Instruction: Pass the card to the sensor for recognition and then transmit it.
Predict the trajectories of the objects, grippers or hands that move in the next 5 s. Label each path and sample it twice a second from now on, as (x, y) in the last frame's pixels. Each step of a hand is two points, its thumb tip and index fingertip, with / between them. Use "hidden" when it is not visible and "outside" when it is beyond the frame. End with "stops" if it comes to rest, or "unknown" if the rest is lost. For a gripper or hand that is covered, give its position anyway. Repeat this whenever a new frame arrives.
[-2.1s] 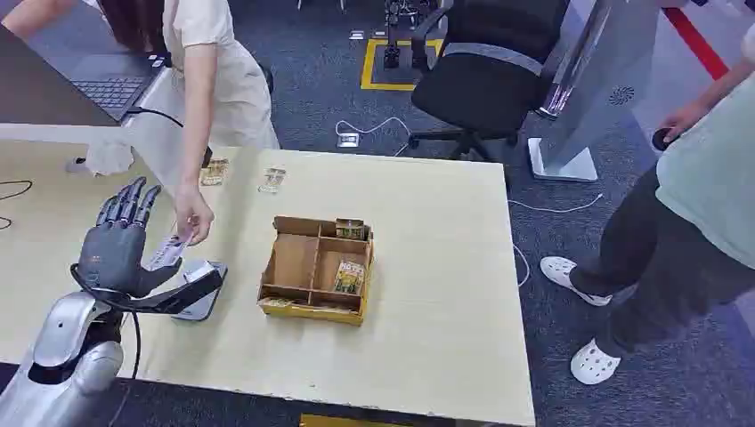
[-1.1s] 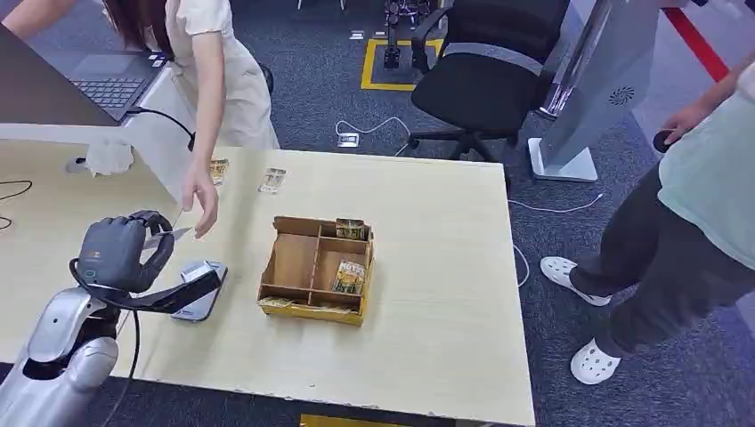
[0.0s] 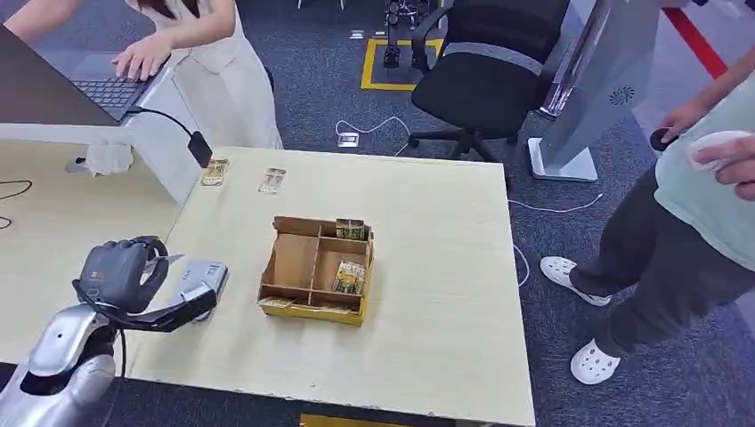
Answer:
white card: (159, 264) (178, 290) (187, 294) (190, 284) (193, 276) (193, 278) hidden (198, 290) (202, 289) (198, 243) (193, 206)
white handheld controller: (716, 151) (697, 150) (668, 154) (632, 160) (605, 174) (597, 203) (612, 214) (610, 169) (611, 53) hidden hidden
robot hand: (163, 262)/(164, 250) (182, 288)/(182, 275) (193, 292)/(192, 279) (199, 280)/(197, 267) (202, 272)/(200, 260) (198, 279)/(196, 266) (199, 285)/(197, 272) (209, 289)/(206, 275) (214, 285)/(208, 271) (209, 242)/(203, 229) (205, 205)/(199, 194)
man's right hand: (720, 140)/(694, 156) (703, 140)/(676, 154) (675, 143)/(648, 157) (639, 149)/(613, 163) (613, 162)/(587, 177) (607, 192)/(582, 207) (619, 202)/(595, 219) (623, 153)/(587, 173) (622, 40)/(586, 55) (635, 15)/(608, 24) (647, 0)/(627, 5)

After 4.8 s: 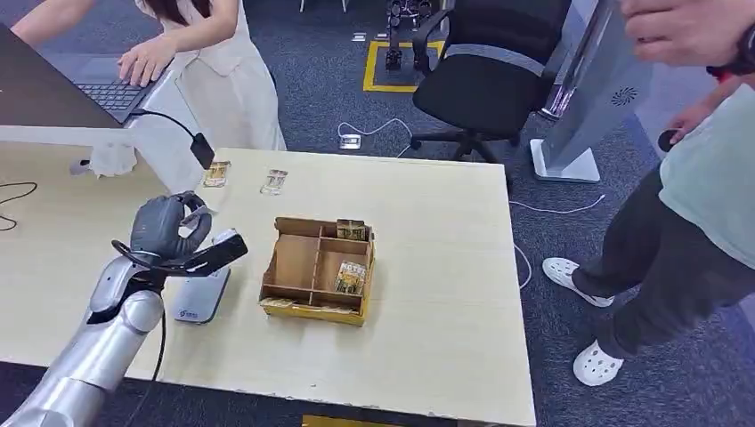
white card: (196, 216) (190, 191) (186, 180) (186, 173) (180, 88) (161, 67) (140, 67) stops
white handheld controller: hidden hidden hidden hidden hidden hidden (750, 28) (739, 42) (725, 60) stops
robot hand: (206, 216)/(201, 204) (203, 189)/(197, 179) (199, 177)/(193, 166) (198, 173)/(191, 159) (191, 201)/(183, 134) (231, 251)/(242, 177) (284, 305)/(319, 239) (290, 327)/(323, 263) (283, 341)/(309, 277) (281, 328)/(302, 261) (276, 317)/(293, 248)
woman's hand: (119, 63)/(121, 78) (119, 57)/(120, 71) (183, 113)/(209, 138) (201, 156)/(211, 169) (191, 81)/(190, 89) (171, 56)/(170, 67) (149, 52)/(149, 64) stops
man's right hand: (643, 0)/(622, 6) (654, 0)/(635, 5) (656, 0)/(637, 5) (663, 0)/(645, 8) outside outside (753, 28)/(742, 42) (744, 36)/(727, 52) (734, 46)/(708, 64) (730, 40)/(702, 59) (729, 41)/(702, 60)

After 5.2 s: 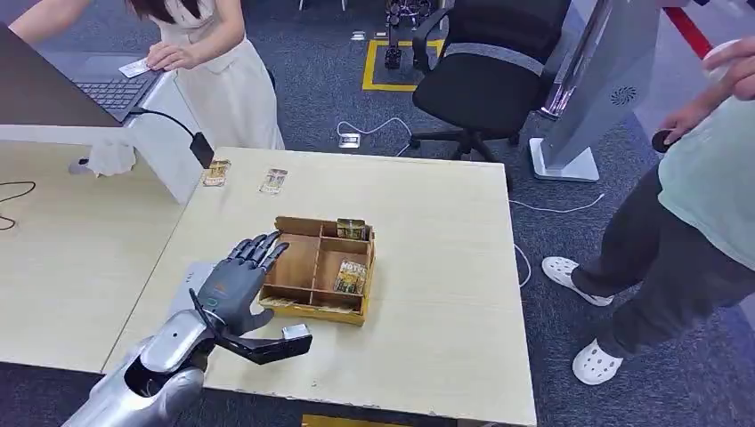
yellow snack packet: (278, 303) (278, 303) (278, 303) (277, 304) (276, 306) (275, 306) (269, 303) (260, 291) (255, 266) (236, 220) (216, 199)
white handheld controller: (723, 59) (729, 60) (735, 60) (738, 59) (742, 55) (748, 46) hidden hidden hidden hidden hidden
robot hand: (272, 313)/(288, 244) (268, 318)/(287, 251) (263, 323)/(287, 257) (262, 311)/(275, 273) (261, 301)/(265, 286) (260, 301)/(265, 287) (256, 292)/(262, 280) (249, 271)/(256, 263) (241, 247)/(249, 239) (215, 207)/(222, 197) (190, 191)/(196, 180)
woman's hand: (150, 52)/(147, 65) (150, 52)/(147, 65) (150, 52)/(147, 65) (150, 52)/(147, 65) (150, 52)/(149, 64) (164, 51)/(167, 63) (220, 54)/(222, 72) (238, 107)/(239, 123) (246, 171)/(249, 188) (234, 200)/(246, 218) (224, 192)/(241, 210)
man's right hand: (730, 44)/(704, 63) (736, 45)/(711, 64) (741, 47)/(717, 66) (744, 48)/(721, 66) (748, 48)/(727, 64) (753, 41)/(737, 54) outside outside outside outside outside

